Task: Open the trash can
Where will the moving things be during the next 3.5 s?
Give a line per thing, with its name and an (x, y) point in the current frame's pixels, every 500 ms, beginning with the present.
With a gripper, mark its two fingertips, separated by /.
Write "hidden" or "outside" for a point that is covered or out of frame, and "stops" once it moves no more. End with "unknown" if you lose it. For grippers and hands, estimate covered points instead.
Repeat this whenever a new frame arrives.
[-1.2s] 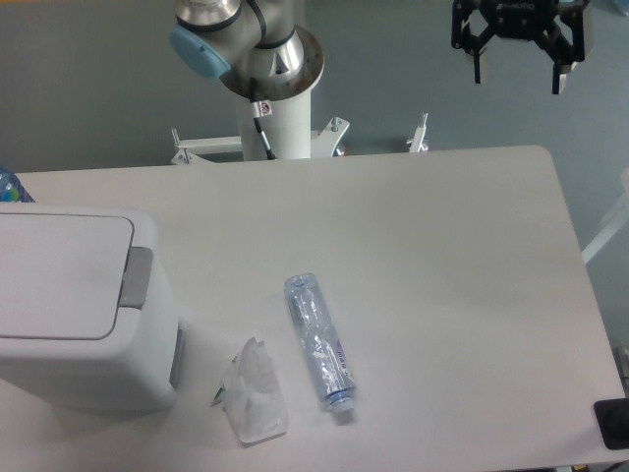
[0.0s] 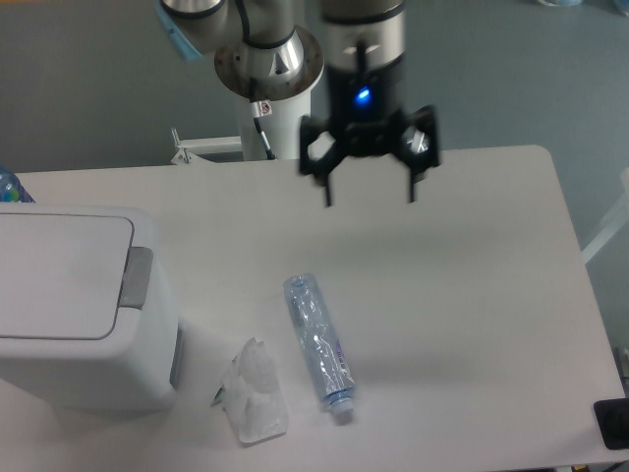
gripper: (411, 197)/(335, 201) (299, 253)/(225, 260) (238, 270)/(162, 270) (223, 278)/(146, 277) (223, 281)/(146, 280) stops

